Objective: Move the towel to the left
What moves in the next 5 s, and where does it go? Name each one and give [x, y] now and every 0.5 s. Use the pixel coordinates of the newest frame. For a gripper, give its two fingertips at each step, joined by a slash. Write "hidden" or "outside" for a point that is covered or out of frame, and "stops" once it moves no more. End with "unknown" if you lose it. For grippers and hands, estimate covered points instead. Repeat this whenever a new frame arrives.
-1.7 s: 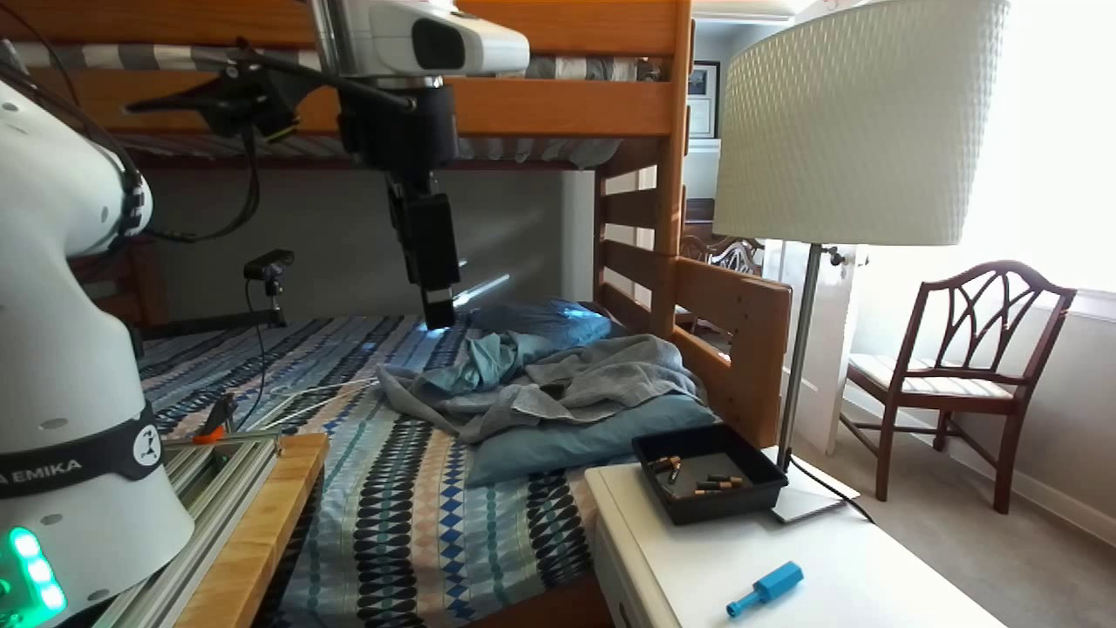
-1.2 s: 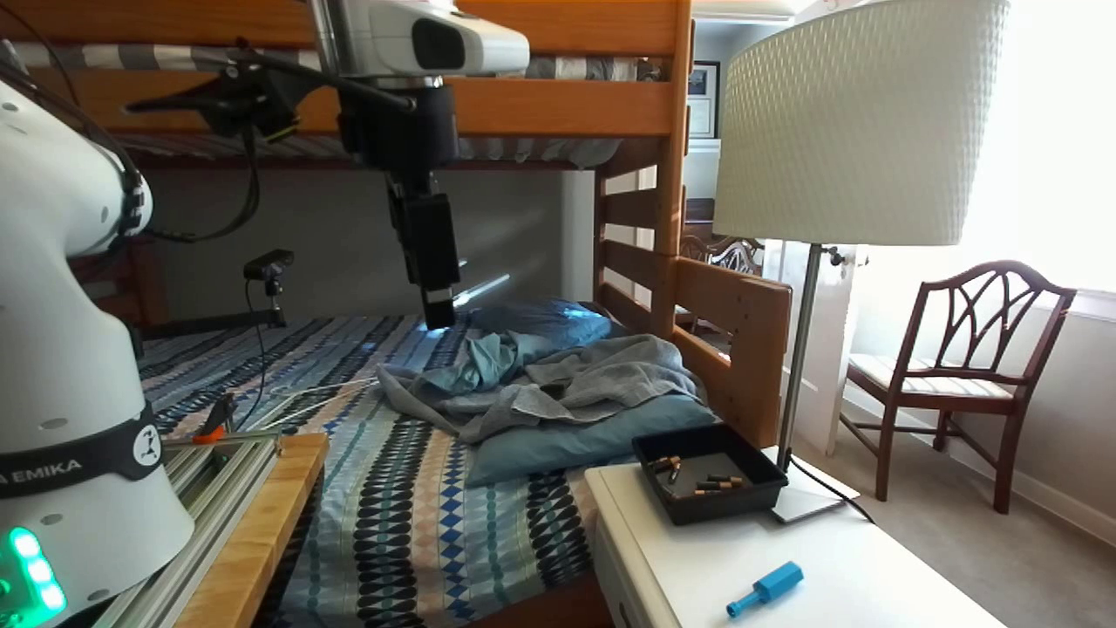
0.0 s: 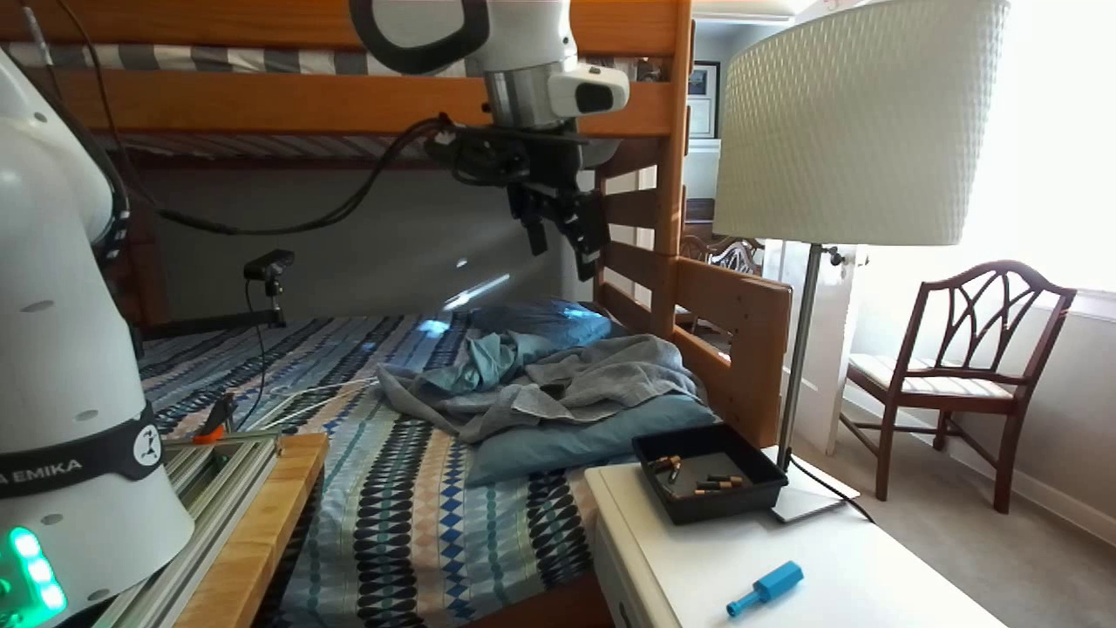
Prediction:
gripper: [590, 277]/[546, 254] [628, 270]/[584, 251] [634, 272]/[591, 253] [629, 280]/[587, 260] [644, 317]/[607, 294] [656, 360]/[622, 333] [645, 375]/[613, 352] [656, 378]/[634, 361] [654, 371]/[649, 368] [651, 357]/[649, 356] [634, 291]/[632, 290]

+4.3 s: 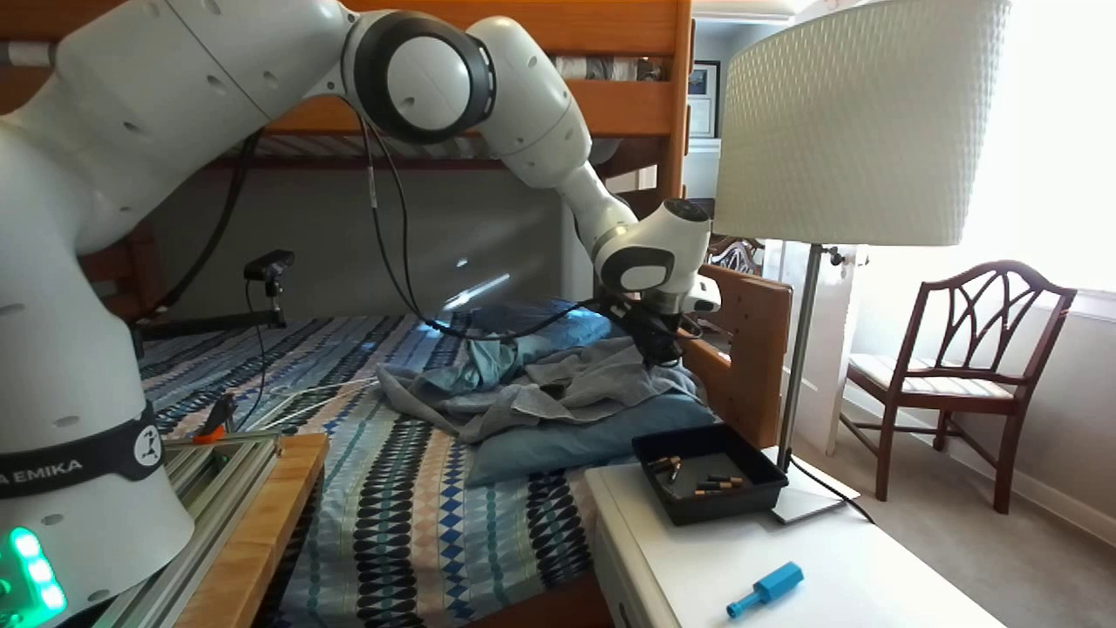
gray towel: [555, 391] [561, 379] [542, 366] [525, 360] [517, 369] [508, 377] stops
gripper: [650, 367]/[649, 366] [643, 315]/[642, 314] [597, 257]/[595, 256] [532, 250]/[529, 250] [548, 254]/[530, 249] [631, 277]/[594, 260] [612, 312]/[579, 287] [620, 332]/[587, 307] [637, 334]/[604, 310] [638, 332]/[609, 307] [588, 345]/[567, 318]

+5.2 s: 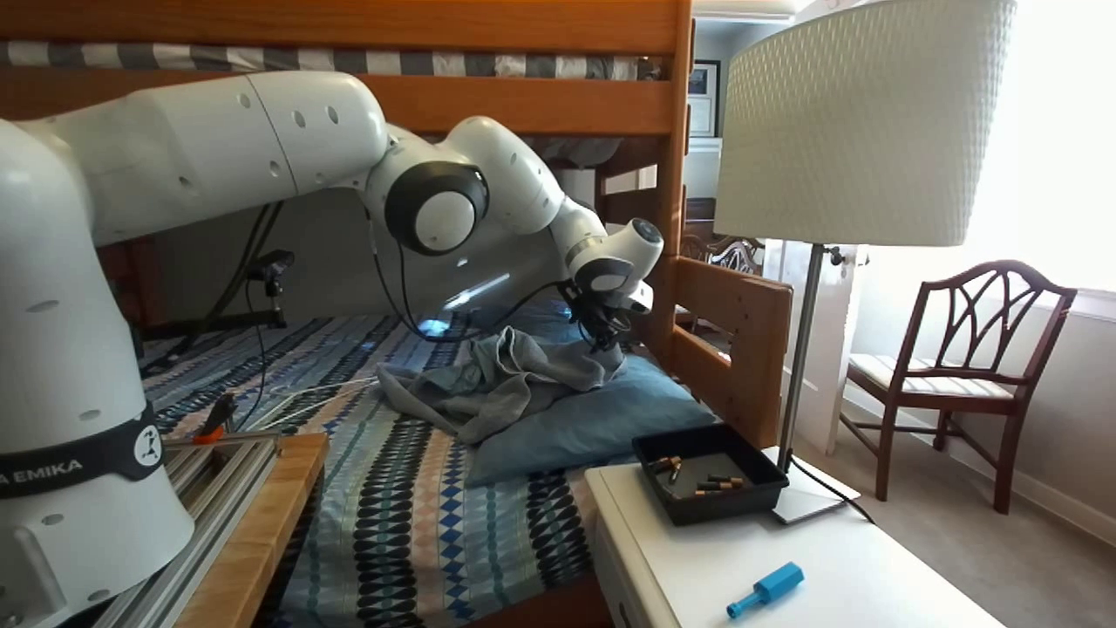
gripper: [595, 352]/[575, 325] [609, 353]/[592, 331] [601, 352]/[595, 344] [588, 337]/[586, 335] [531, 304]/[529, 302] [473, 293]/[471, 291] [466, 301]/[451, 287] [521, 307]/[496, 284] [524, 326]/[501, 300] [510, 324]/[488, 294] [532, 326]/[509, 302]

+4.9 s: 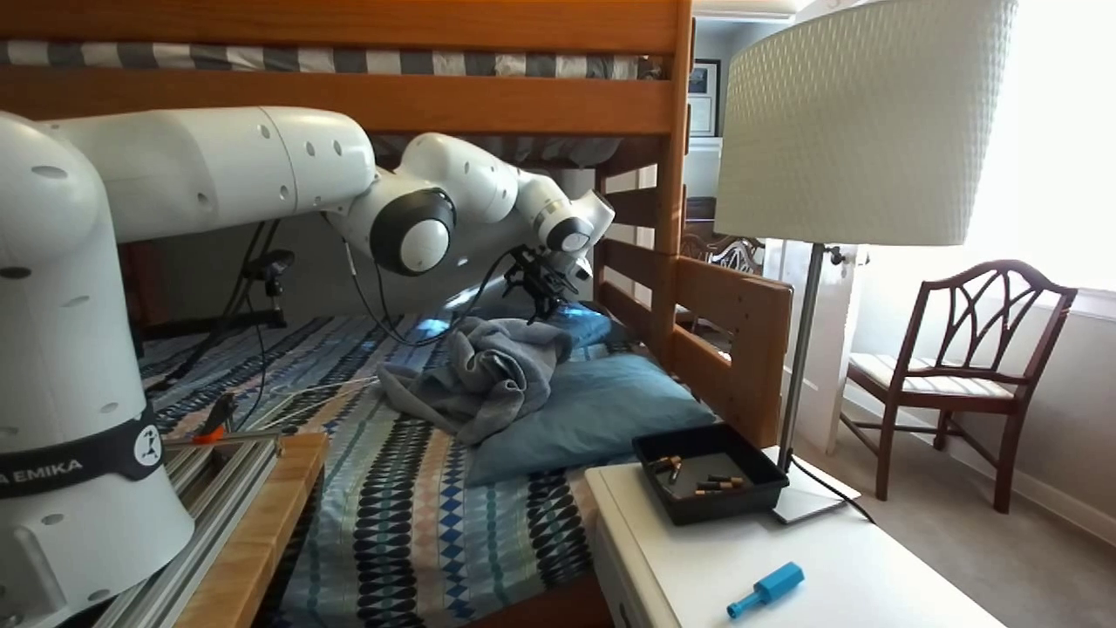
gripper: [530, 324]/[507, 299] [546, 330]/[519, 312] [535, 328]/[508, 312] [507, 302]/[480, 291] [501, 290]/[474, 280] [500, 291]/[473, 282] [482, 299]/[457, 293] [486, 317]/[468, 317] [495, 351]/[483, 350] [499, 371]/[491, 369] [492, 363]/[491, 362]

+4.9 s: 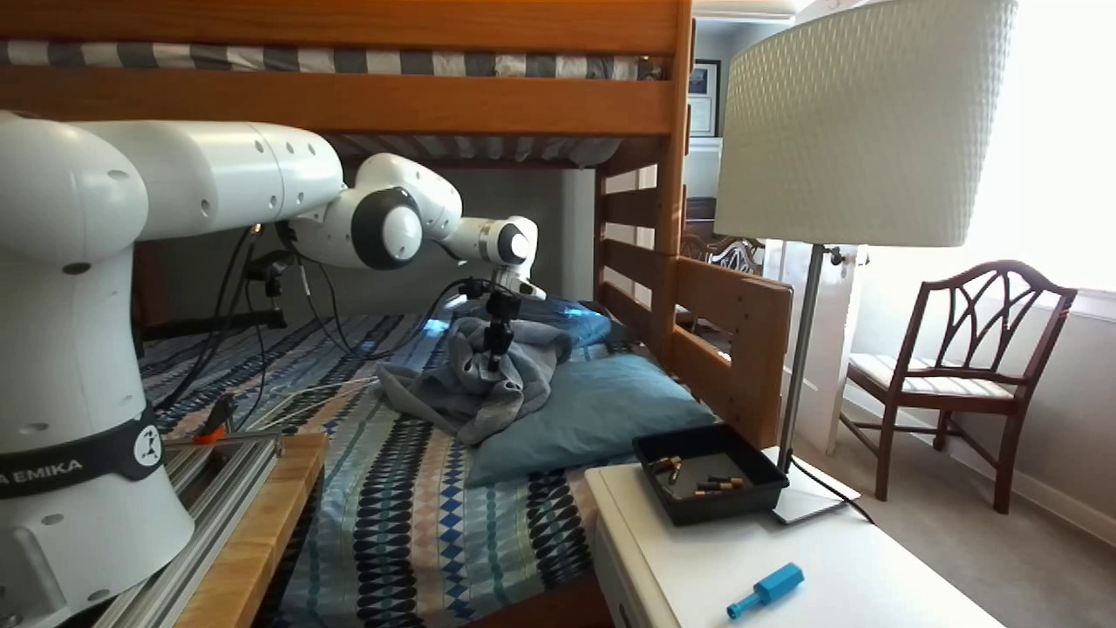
gripper: [495, 369]/[491, 368] [484, 335]/[483, 335] [466, 315]/[460, 315] [482, 311]/[463, 308] [507, 309]/[490, 304] [511, 345]/[502, 336] [501, 375]/[495, 365] [500, 374]/[498, 369] [505, 369]/[505, 367] [539, 354]/[539, 353] [557, 334]/[558, 333]

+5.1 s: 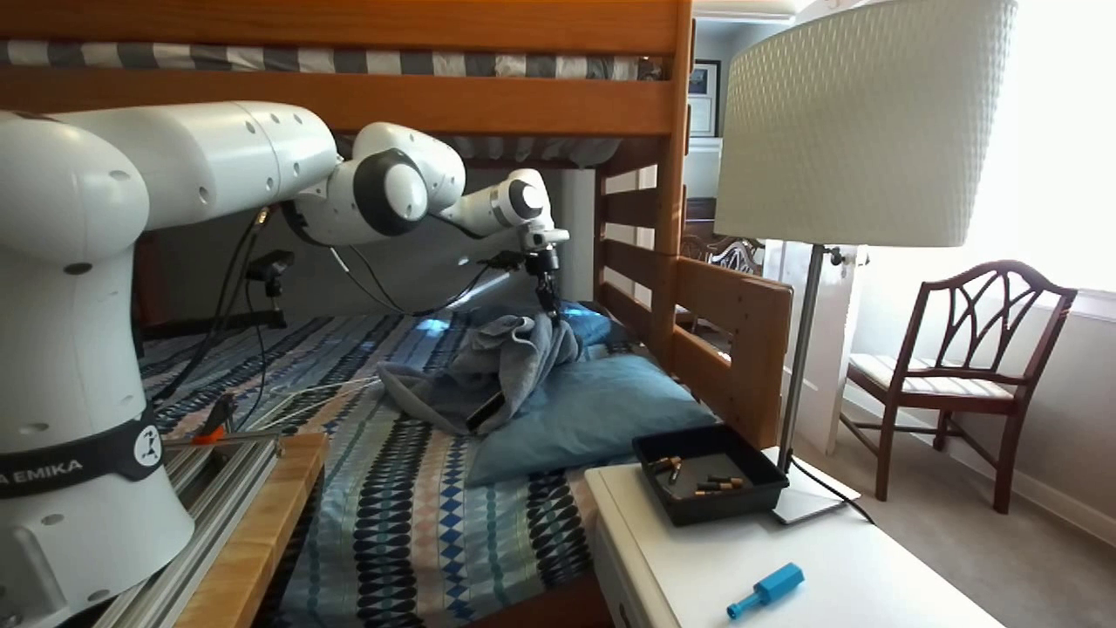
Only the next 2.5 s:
black phone: [485, 412] [474, 416] [466, 429] stops
gripper: [558, 325]/[560, 325] [541, 275]/[541, 275] [520, 266]/[517, 264] [513, 274]/[502, 265] [495, 318]/[490, 311] [480, 349]/[480, 349]

